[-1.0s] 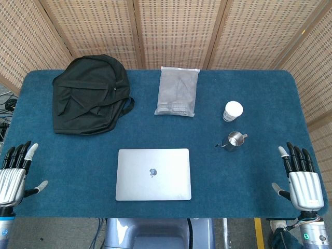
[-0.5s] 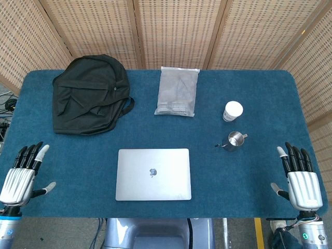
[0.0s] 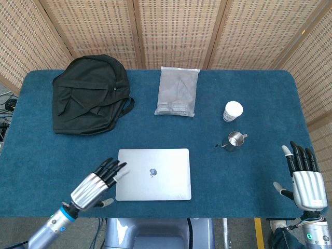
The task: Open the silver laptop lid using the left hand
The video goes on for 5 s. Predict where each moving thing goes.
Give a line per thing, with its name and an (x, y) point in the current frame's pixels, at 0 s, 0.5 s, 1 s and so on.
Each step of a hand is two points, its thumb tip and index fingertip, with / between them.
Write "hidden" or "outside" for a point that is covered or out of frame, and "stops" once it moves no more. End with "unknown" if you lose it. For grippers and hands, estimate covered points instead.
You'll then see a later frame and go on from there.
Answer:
silver laptop: (154, 175) (154, 175) (154, 175) (154, 175) (155, 169) (154, 156) (154, 147) (155, 144) (150, 144) stops
left robot hand: (113, 200)/(129, 170) (142, 205)/(164, 181) (152, 202)/(175, 179) (157, 201)/(179, 179) (158, 195)/(179, 176) (157, 176)/(173, 156) (156, 159)/(169, 136) (156, 151)/(169, 127) (149, 147)/(161, 122) (148, 147)/(160, 122) (144, 145)/(156, 119)
right robot hand: (274, 183)/(283, 146) (276, 183)/(287, 146) (278, 182)/(290, 145) (279, 182)/(291, 145) (279, 182)/(291, 145) (278, 182)/(290, 145) (264, 184)/(269, 149) (239, 176)/(229, 159) (219, 172)/(204, 162) (201, 170)/(187, 161) (189, 175)/(177, 168)

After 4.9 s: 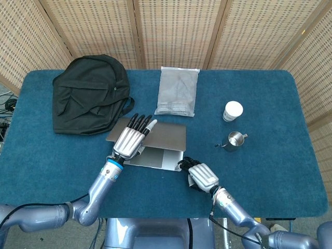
silver laptop: (148, 144) (147, 144) (147, 144) (147, 144) (147, 143) (148, 140) (149, 136) (149, 134) stops
left robot hand: (145, 146)/(157, 120) (143, 143)/(154, 117) (142, 140)/(153, 114) (140, 126)/(149, 99) (137, 116)/(144, 89) (136, 111)/(141, 83) (130, 102)/(133, 74) (126, 100)/(128, 72) (124, 98)/(126, 71) (122, 94)/(125, 67) (120, 94)/(123, 65)
right robot hand: (189, 175)/(178, 167) (186, 178)/(175, 170) (186, 180)/(175, 173) (186, 180)/(176, 174) (185, 181)/(175, 175) (183, 180)/(173, 175) (183, 179)/(172, 175) (183, 179)/(172, 175) (183, 179)/(173, 175) stops

